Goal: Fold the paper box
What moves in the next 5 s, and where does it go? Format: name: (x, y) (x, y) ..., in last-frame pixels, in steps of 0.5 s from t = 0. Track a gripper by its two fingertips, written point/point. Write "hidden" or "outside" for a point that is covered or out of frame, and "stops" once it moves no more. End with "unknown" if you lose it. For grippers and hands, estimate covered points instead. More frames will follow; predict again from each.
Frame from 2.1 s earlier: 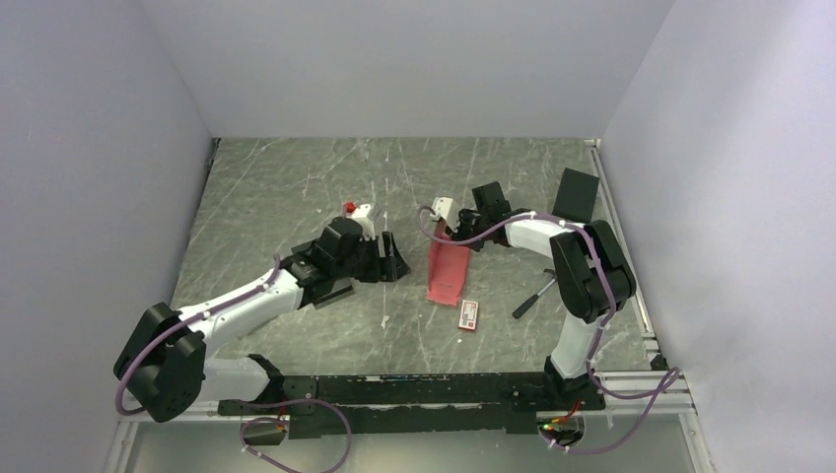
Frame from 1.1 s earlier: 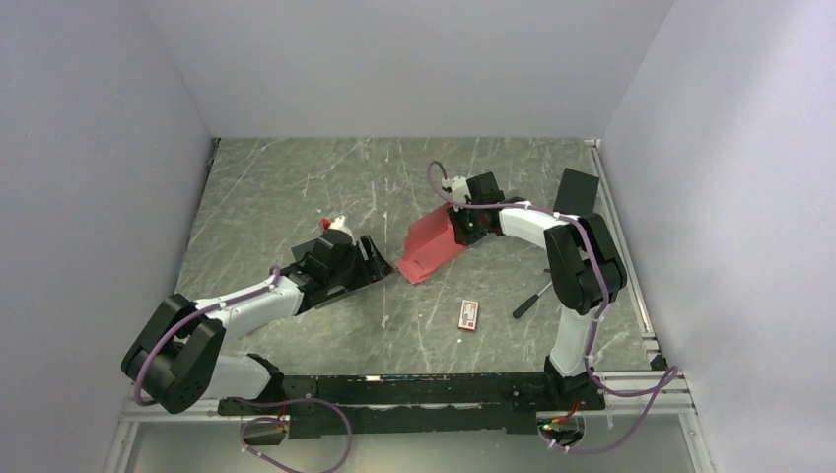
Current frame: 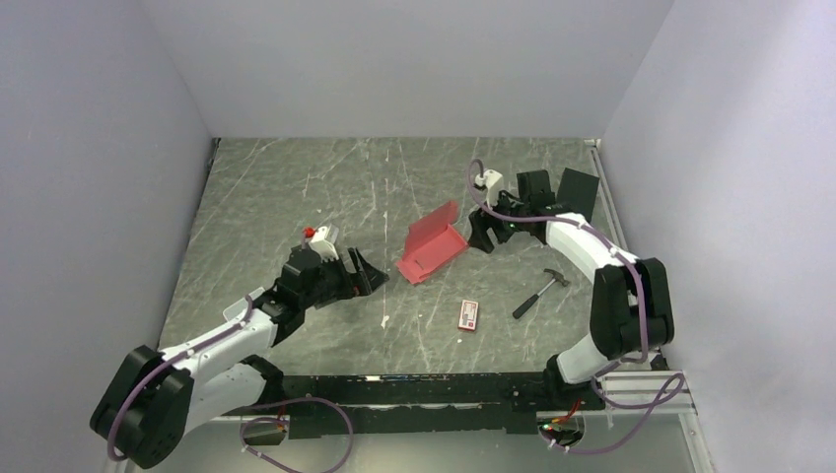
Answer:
robot's left gripper: (362, 278)/(386, 275) (370, 280)/(388, 274) (375, 278)/(390, 272) (399, 278)/(405, 277) (422, 278)/(422, 278) (415, 272)/(415, 272) (414, 269)/(414, 269) (419, 279)/(419, 279) (417, 273)/(417, 273) (419, 269)/(419, 269) (424, 270)/(424, 270)
robot's right gripper: (468, 243)/(485, 225) (453, 237)/(468, 227) (450, 233)/(457, 228) (455, 234)/(456, 234) stops

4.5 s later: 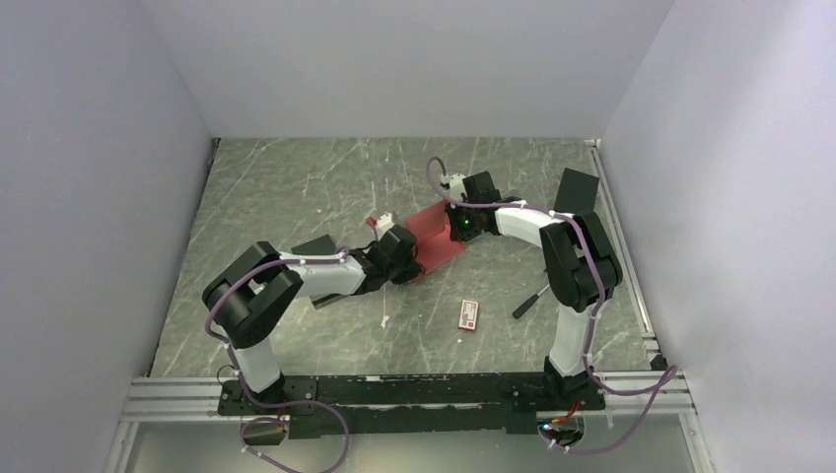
robot's left gripper: (420, 269)/(420, 269) (424, 269)/(424, 269) (428, 267)/(428, 267) (423, 256)/(424, 256) (380, 259)/(380, 259) (393, 243)/(393, 243) (397, 250)/(397, 250) (400, 252)/(400, 252) (404, 255)/(404, 255) (407, 251)/(407, 251) (410, 247)/(410, 247)

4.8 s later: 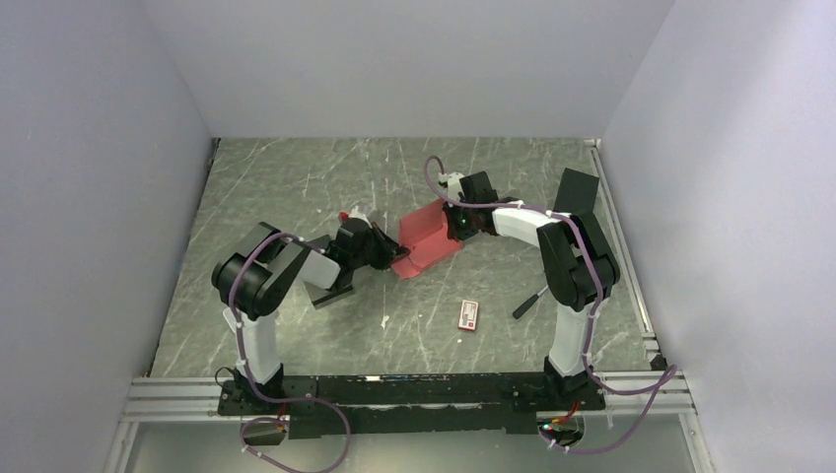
robot's left gripper: (407, 250)/(407, 250) (410, 249)/(410, 249) (401, 250)/(401, 250) (414, 267)/(414, 267) (423, 258)/(423, 258) (411, 259)/(411, 259) (398, 261)/(398, 261) (405, 252)/(405, 252) (398, 258)/(399, 257) (387, 276)/(391, 273) (397, 270)/(399, 268)

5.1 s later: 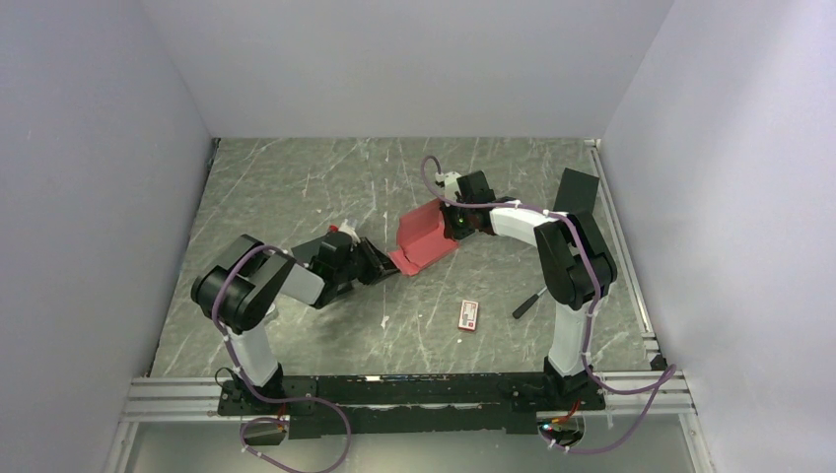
robot's left gripper: (398, 267)/(400, 265) (401, 261)/(404, 259) (382, 252)/(389, 245) (378, 224)/(392, 229) (391, 236)/(402, 246) (400, 229)/(400, 229) (397, 234)/(397, 234) (395, 232)/(396, 238) (365, 219)/(382, 232) (377, 281)/(377, 281) (392, 270)/(392, 270)

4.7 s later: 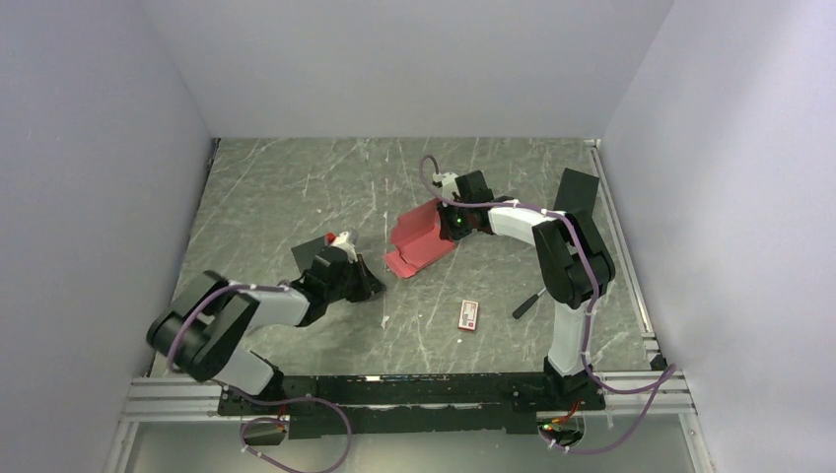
robot's left gripper: (384, 285)/(384, 285) (398, 259)/(398, 259) (400, 255)/(404, 254) (401, 258)/(409, 254) (400, 261)/(410, 255) (402, 262)/(407, 259) (402, 261)/(407, 259) (397, 256)/(400, 255) (388, 252)/(390, 252) stops
robot's right gripper: (442, 237)/(442, 236) (440, 237)/(441, 237) (439, 237)/(440, 237) (440, 237)/(440, 236) (440, 237)/(440, 236) (440, 237)/(440, 236) (440, 237)/(441, 236) (430, 249)/(444, 242) (434, 245)/(457, 231) (450, 250)/(463, 225) (432, 239)/(436, 229)

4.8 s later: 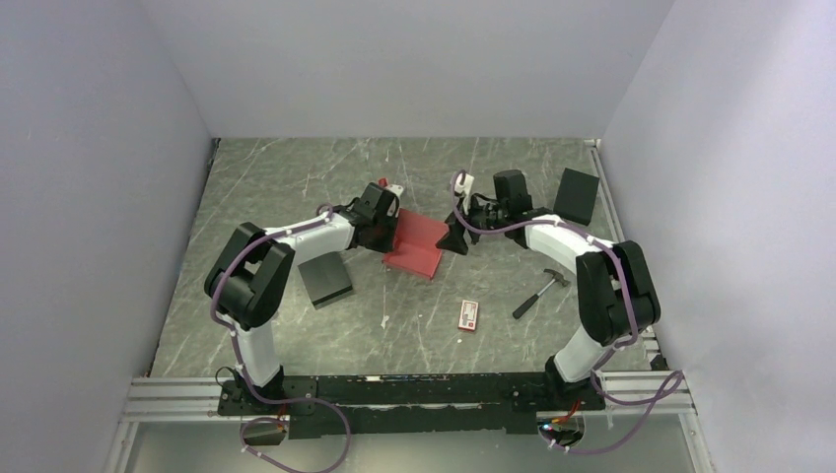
robot's right gripper: (436, 245)/(444, 223) (433, 232)/(433, 230) stops

